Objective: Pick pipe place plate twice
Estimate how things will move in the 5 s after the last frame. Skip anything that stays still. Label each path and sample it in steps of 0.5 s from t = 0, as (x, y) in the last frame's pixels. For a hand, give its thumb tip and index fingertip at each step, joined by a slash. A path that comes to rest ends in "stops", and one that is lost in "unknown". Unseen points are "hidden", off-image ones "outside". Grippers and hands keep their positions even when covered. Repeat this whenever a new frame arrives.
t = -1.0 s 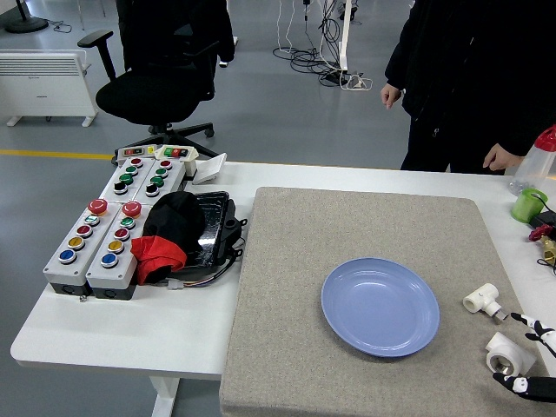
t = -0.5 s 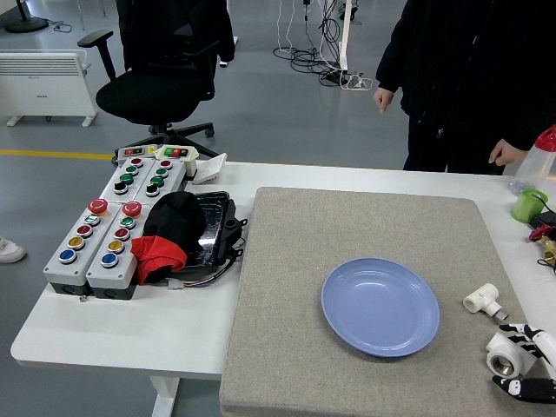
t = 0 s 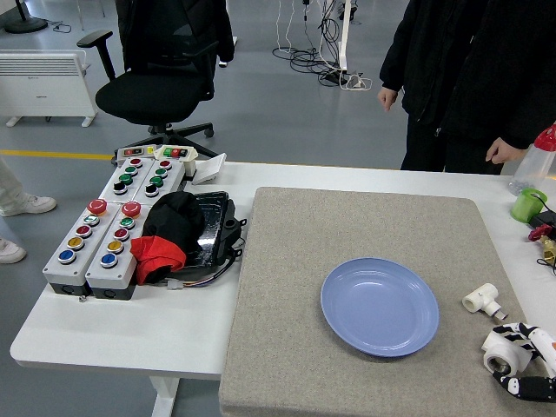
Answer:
large white pipe tee fitting: (506, 353) (474, 305) (369, 284) (348, 301) (354, 304) (366, 311) (369, 315) (382, 331) stops
white pipe valve with metal stem: (485, 301) (485, 301) (485, 301) (485, 301) (485, 301) (485, 301) (485, 301) (485, 300) (485, 291) (440, 270) (371, 277)
white and black robot hand: (494, 374)/(494, 329) (464, 325)/(465, 281) (365, 302)/(360, 269) (355, 315)/(347, 252) (371, 295)/(370, 232) (386, 284)/(386, 224) (460, 291)/(464, 244) (471, 313)/(471, 273) (470, 303)/(469, 272) (425, 284)/(421, 257) (363, 291)/(355, 258)
human hand on the left: (387, 110)/(383, 106) (392, 109)/(388, 104) (402, 109)/(399, 104) (395, 103)/(392, 98) outside (405, 61)/(400, 61) (421, 14)/(418, 20) (421, 48)/(419, 56) (430, 27)/(426, 34) (435, 8)/(429, 13) outside
human hand on the right: (486, 160)/(493, 162) (482, 162)/(488, 165) (475, 162)/(480, 166) (472, 161)/(477, 164) (421, 23)/(423, 33) (434, 12)/(435, 20) (435, 46)/(439, 53) (468, 1)/(472, 4) (451, 3)/(451, 10) (435, 20)/(434, 27) (431, 25)/(430, 35)

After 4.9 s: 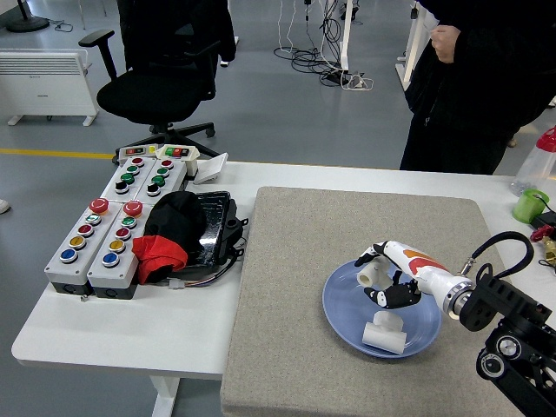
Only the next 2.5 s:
white pipe valve with metal stem: (376, 274) (352, 290) stops
white and black robot hand: (366, 290)/(355, 264) (350, 292)/(355, 235) (411, 217)/(440, 169) outside outside outside
human hand on the left: outside (437, 9)/(460, 45) (448, 21)/(457, 63) (451, 66)/(450, 80) (417, 116)/(409, 116) (364, 149)/(354, 154)
human hand on the right: (432, 30)/(434, 37) (428, 4)/(418, 25) (430, 20)/(420, 36) (468, 42)/(468, 52) (491, 55)/(497, 61) outside

